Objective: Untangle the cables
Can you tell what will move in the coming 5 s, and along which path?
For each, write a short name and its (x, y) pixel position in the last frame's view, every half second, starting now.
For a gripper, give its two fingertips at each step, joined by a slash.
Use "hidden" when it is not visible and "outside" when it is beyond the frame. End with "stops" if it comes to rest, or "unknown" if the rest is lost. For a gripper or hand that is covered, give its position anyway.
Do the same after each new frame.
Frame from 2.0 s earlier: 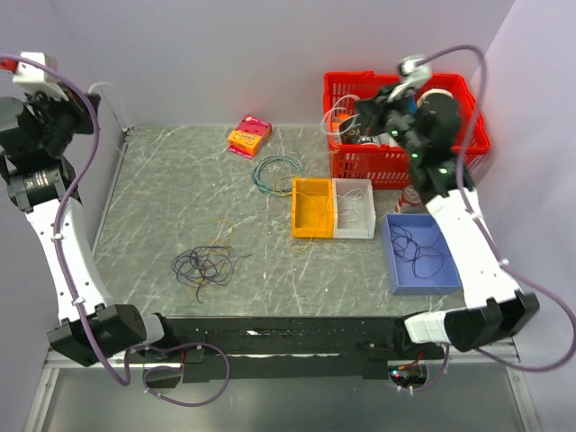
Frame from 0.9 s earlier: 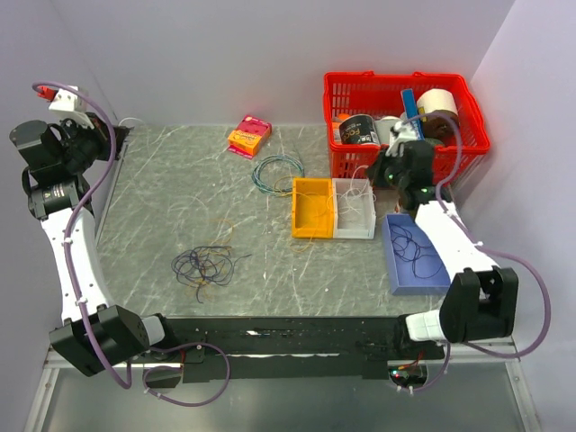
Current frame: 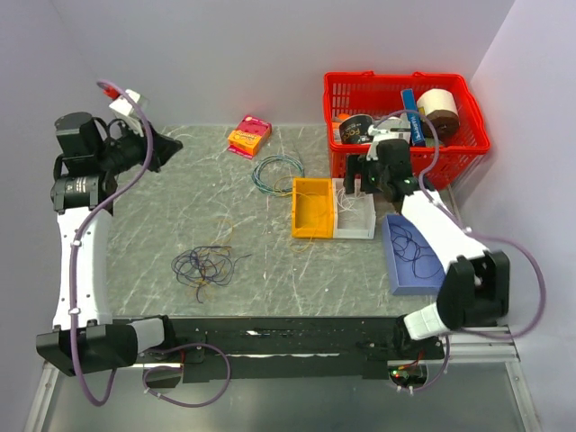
white cable: (196, 187) (221, 195) (222, 194) (222, 193) (222, 193) (222, 192) (220, 190) (219, 187) (284, 201) (354, 178) (354, 183)
robot's left gripper: (182, 144)/(182, 144) (204, 144)/(204, 144) (204, 137)/(204, 137) (202, 131)/(202, 131) (201, 128)/(201, 128) (201, 128)/(201, 128) (201, 126)/(201, 126) (201, 128)/(201, 128) (198, 146)/(212, 156) (189, 153)/(213, 168) (187, 152)/(211, 168)
robot's right gripper: (346, 183)/(374, 180) (291, 191)/(313, 164) (217, 210)/(227, 181) (204, 218)/(210, 192) (199, 234)/(201, 205) (207, 222)/(215, 191) (190, 217)/(205, 188) (201, 197)/(201, 197) (264, 173)/(264, 173) (350, 162)/(350, 162) (356, 164)/(356, 164)

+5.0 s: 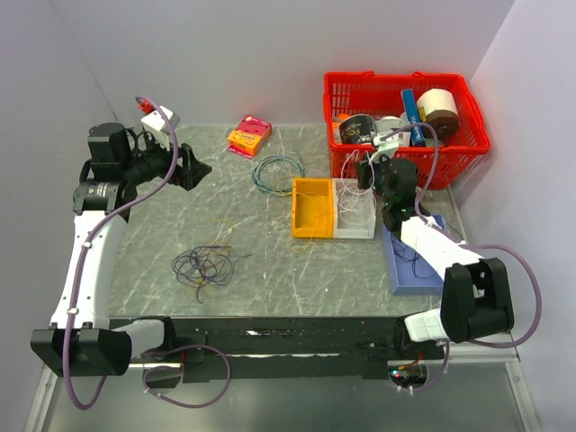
white cable: (354, 184) (350, 193) (342, 203) stops
robot's right gripper: (356, 163)/(356, 163) (352, 171)/(364, 166) (363, 188)/(380, 182) (327, 196)/(338, 189) (315, 205)/(327, 198) (318, 205)/(321, 204) (321, 201)/(321, 201) (357, 177)/(357, 177) (353, 198)/(359, 196) (316, 203)/(328, 196) (320, 205)/(323, 203)

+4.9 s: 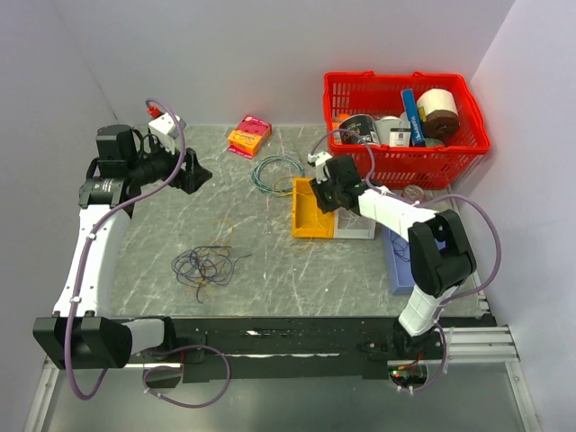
white cable: (344, 204) (343, 203) (353, 201) (355, 203) (355, 203) hidden hidden (356, 203) stops
yellow cable: (301, 211) (301, 211) (301, 211) (301, 211) (301, 211) (301, 211) (301, 211) (301, 210) (302, 203) (309, 172) (319, 151)
robot's left gripper: (189, 158)/(212, 174) (188, 158)/(211, 174) (190, 172)/(213, 186) (188, 172)/(212, 186) (188, 171)/(211, 186) stops
robot's right gripper: (319, 206)/(324, 203) (331, 191)/(331, 191) (357, 192)/(357, 192) (351, 186)/(351, 186) (342, 193)/(353, 190) (328, 200)/(354, 186) (306, 221)/(326, 209) (306, 206)/(319, 200) (316, 199)/(316, 199) (331, 147)/(331, 147) (346, 132)/(346, 132)

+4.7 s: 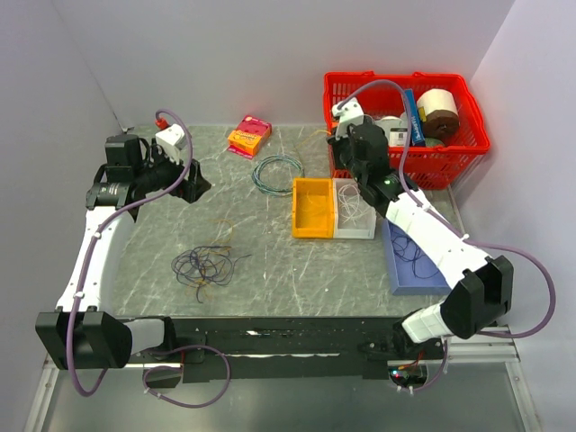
yellow cable: (311, 162) (323, 145) (334, 128) (340, 128) (322, 149) (316, 171) (315, 195) (313, 219) stops
yellow cable: (215, 255) (215, 255) (215, 255) (215, 255) (215, 255) (215, 255) (215, 255) (215, 255) (215, 255) (215, 250) (216, 233)
purple cable: (205, 266) (205, 266) (205, 266) (205, 266) (205, 266) (205, 266) (205, 266) (205, 266) (205, 266) (206, 258) (209, 227)
dark navy cable: (203, 268) (203, 268) (203, 268) (203, 268) (203, 268) (203, 268) (203, 268) (203, 268) (203, 268) (203, 262) (204, 241)
robot's left gripper: (187, 170)/(211, 185) (186, 168)/(210, 183) (185, 168)/(209, 184) (185, 167)/(209, 184) (185, 167)/(209, 183) (185, 167)/(209, 183) (184, 168)/(209, 184) (187, 180)/(210, 195) (188, 218)/(209, 233) (208, 246)/(219, 257) (218, 202)/(218, 202)
robot's right gripper: (335, 144)/(335, 144) (350, 128)/(350, 128) (350, 117)/(350, 117) (352, 102)/(352, 102) (338, 134)/(338, 134) (330, 152)/(330, 152) (326, 182)/(326, 182) (321, 194)/(321, 194) (305, 193)/(329, 179) (293, 197)/(317, 180) (269, 219)/(289, 199)

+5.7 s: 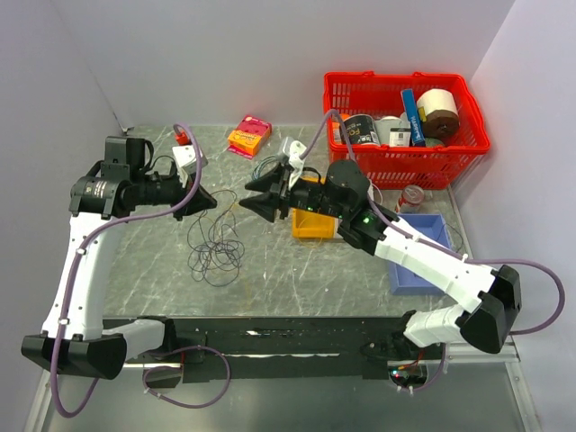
yellow cable: (225, 237) (230, 242) (235, 245) (240, 246) (260, 253) (267, 258) (266, 259) (266, 260) (254, 256) (233, 251) (219, 247)
purple cable: (214, 234) (214, 236) (216, 238) (221, 240) (243, 225) (257, 175) (332, 118) (386, 114) (436, 154) (438, 200) (424, 234)
dark navy cable: (216, 252) (215, 253) (216, 253) (219, 254) (231, 252) (239, 252) (241, 253) (239, 253) (225, 254) (207, 255) (196, 254)
robot's left gripper: (217, 203)/(217, 203) (219, 205)/(219, 205) (219, 205)/(219, 205) (222, 210)/(222, 210) (204, 217)/(211, 227) (205, 209)/(221, 230) (213, 216)/(228, 236) (251, 236)/(261, 258) (246, 245)/(248, 247) (203, 241)/(203, 241) (207, 239)/(207, 239)
robot's right gripper: (239, 201)/(245, 185) (221, 199)/(225, 187) (223, 195)/(223, 195) (235, 204)/(235, 204) (259, 184)/(259, 184) (266, 123)/(266, 123) (378, 41)/(378, 41) (418, 48)/(418, 48) (497, 101)/(497, 101) (509, 145)/(509, 145) (474, 186)/(474, 186)

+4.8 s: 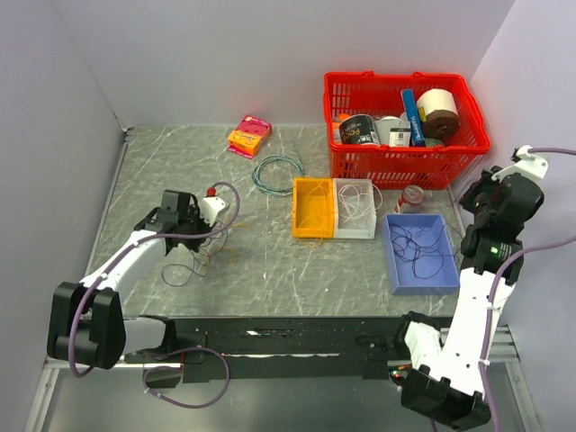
yellow cable: (219, 247) (220, 246) (229, 240) (239, 241) (236, 247) (250, 233) (310, 172) (347, 141) (314, 169) (309, 193) (312, 212)
purple cable: (427, 230) (418, 241) (413, 245) (413, 245) (413, 245) hidden (413, 245) stops
dark navy cable: (194, 255) (199, 253) (210, 247) (221, 242) (223, 248) (216, 249) (193, 249) (188, 256) stops
robot's left gripper: (205, 239)/(205, 239) (209, 239)/(209, 239) (219, 237)/(219, 237) (229, 231)/(229, 231) (227, 236)/(227, 236) (220, 234)/(220, 234) (200, 237)/(201, 237) (192, 242)/(193, 242) stops
robot's right gripper: (476, 184)/(476, 184) (449, 217)/(449, 217) (429, 206)/(453, 227) (314, 213)/(333, 191) (257, 244)/(266, 221) (264, 230)/(264, 230) (306, 162)/(306, 162) (368, 102)/(368, 102) (324, 151)/(324, 151) (319, 173)/(319, 173) (309, 192)/(321, 189)

